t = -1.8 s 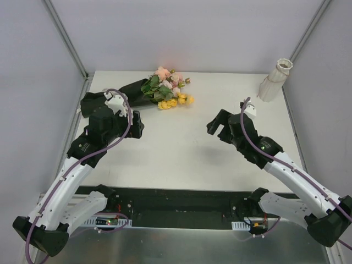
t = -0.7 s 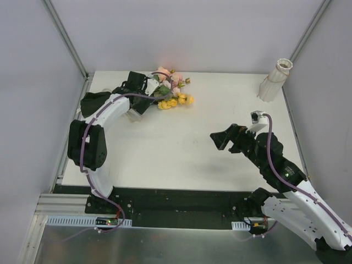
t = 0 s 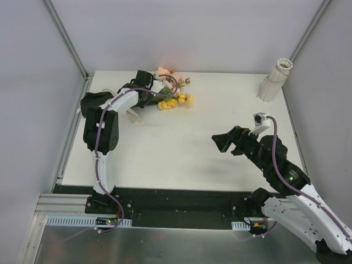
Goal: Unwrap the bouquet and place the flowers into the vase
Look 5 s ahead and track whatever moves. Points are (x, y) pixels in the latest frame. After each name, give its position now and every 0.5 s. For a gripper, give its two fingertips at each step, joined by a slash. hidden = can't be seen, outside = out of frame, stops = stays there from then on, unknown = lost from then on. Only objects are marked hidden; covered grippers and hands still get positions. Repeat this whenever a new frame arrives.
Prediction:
flower bouquet in black wrapping: (140, 95) (150, 99) (171, 112) stops
cream ribbon: (124, 108) (131, 113) (169, 127) (170, 130) (170, 130) (170, 130) (171, 130) (171, 129) (170, 129) (168, 129) (166, 130)
robot's left gripper: (140, 101)/(142, 104) (153, 105)/(153, 106) (181, 106)/(183, 107) (161, 92)/(180, 94) (132, 119)/(144, 107) (142, 127)/(149, 115) (149, 127)/(152, 121) (149, 120)/(150, 120) (156, 118)/(156, 117) (154, 113)/(154, 113) (157, 112)/(157, 111)
robot's right gripper: (213, 136)/(229, 136) (214, 135)/(230, 136) (219, 135)/(235, 138) (217, 135)/(232, 140) (212, 138)/(226, 143) (211, 138)/(225, 144) (210, 138)/(224, 144) (207, 136)/(220, 141) (189, 129)/(201, 133) (168, 120)/(178, 119) (157, 121)/(166, 115)

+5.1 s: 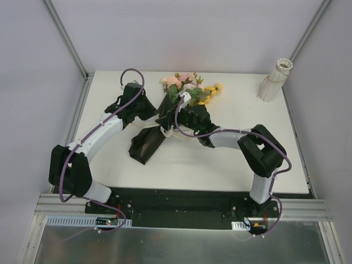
flower bouquet in black wrapping: (173, 113) (173, 113) (175, 114) (176, 115) (177, 115) (177, 115) (179, 115) (184, 116) (189, 117) stops
cream ribbon: (166, 130) (166, 130) (167, 130) (168, 131) (169, 131) (169, 131) (171, 130) (174, 128) (173, 127) (166, 127) (163, 131)
robot's left gripper: (158, 111)/(158, 111) (159, 111)/(159, 111) (154, 110)/(159, 106) (133, 116)/(140, 108) (146, 124)/(155, 122) (148, 126)/(156, 125) (154, 126)/(154, 126) (144, 122)/(145, 122) (123, 123)/(123, 123) (103, 123)/(103, 123) (90, 124)/(90, 124)
robot's right gripper: (156, 120)/(165, 114) (155, 120)/(161, 115) (156, 115)/(156, 115) (161, 114)/(161, 114) (163, 117)/(163, 117) (163, 117)/(163, 117) (166, 117)/(166, 117) (183, 116)/(183, 116) (196, 112)/(196, 112) (212, 114)/(212, 114) (231, 115)/(231, 115)

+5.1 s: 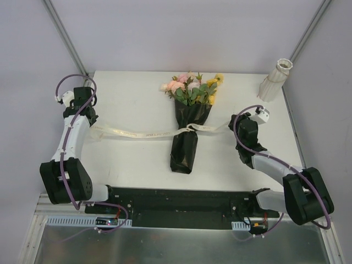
robot's left gripper: (87, 124)/(87, 124) (96, 125)/(103, 119) (129, 117)/(140, 113) (149, 120)/(159, 117) (164, 123)/(173, 120) (172, 122)/(180, 119) (175, 122)/(182, 120) (178, 123)/(182, 122) stops
robot's right gripper: (234, 116)/(234, 116) (231, 118)/(234, 121) (211, 123)/(219, 127) (187, 135)/(193, 136) (187, 126)/(192, 126) (189, 128)/(193, 127) (186, 130)/(190, 128) (187, 130)/(190, 129) (190, 128)/(190, 128) (191, 128)/(193, 127) (189, 131)/(191, 128)

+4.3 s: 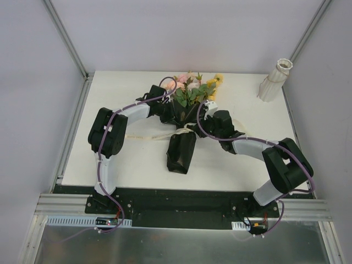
cream ribbon: (168, 134) (168, 134) (168, 134) (168, 134) (173, 132) (174, 133) (174, 134) (174, 134) (174, 134) (175, 132) (177, 130)
robot's left gripper: (180, 123)/(180, 123) (180, 123)/(180, 123) (180, 123)/(180, 123) (179, 123)/(179, 123) (174, 126)/(174, 126) (174, 127)/(174, 127) (175, 127)/(175, 127) (175, 127)/(175, 127) (175, 126)/(176, 126) (172, 126)/(172, 126) (169, 125)/(170, 125)
robot's right gripper: (193, 127)/(193, 127) (190, 131)/(192, 129) (189, 131)/(191, 129) (192, 128)/(192, 128) (201, 121)/(201, 121) (195, 128)/(200, 125) (190, 131)/(193, 126) (190, 136)/(193, 132) (189, 133)/(191, 130) (195, 128)/(195, 128) (206, 118)/(206, 118)

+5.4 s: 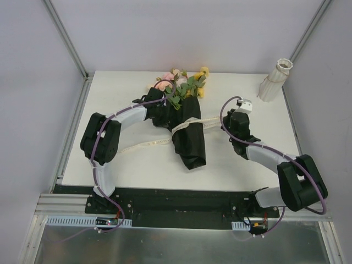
robot's right gripper: (225, 118)/(225, 118) (239, 120)/(239, 120) (243, 124)/(243, 124) (207, 127)/(207, 127) (223, 122)/(223, 122) (223, 110)/(229, 113) (191, 118)/(199, 122) (181, 123)/(188, 129) (180, 124)/(186, 131) (183, 127)/(184, 128) (203, 121)/(203, 121)

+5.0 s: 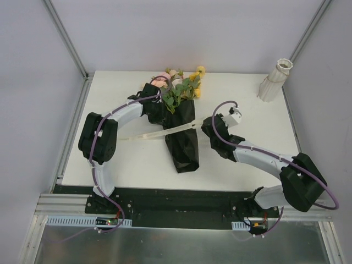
cream ribbon: (183, 129) (201, 125) (214, 124) (222, 120) (238, 106) (242, 102) (227, 119) (217, 129) (217, 129) (237, 126) (265, 115)
robot's right gripper: (206, 121)/(206, 121) (240, 110)/(240, 110) (278, 102)/(279, 103) (303, 80)/(303, 80) (344, 31)/(345, 31) (295, 51)/(296, 52) (252, 118)/(256, 127) (242, 130)/(245, 139) (241, 133)/(242, 136) (274, 118)/(274, 118) (320, 73)/(320, 73)

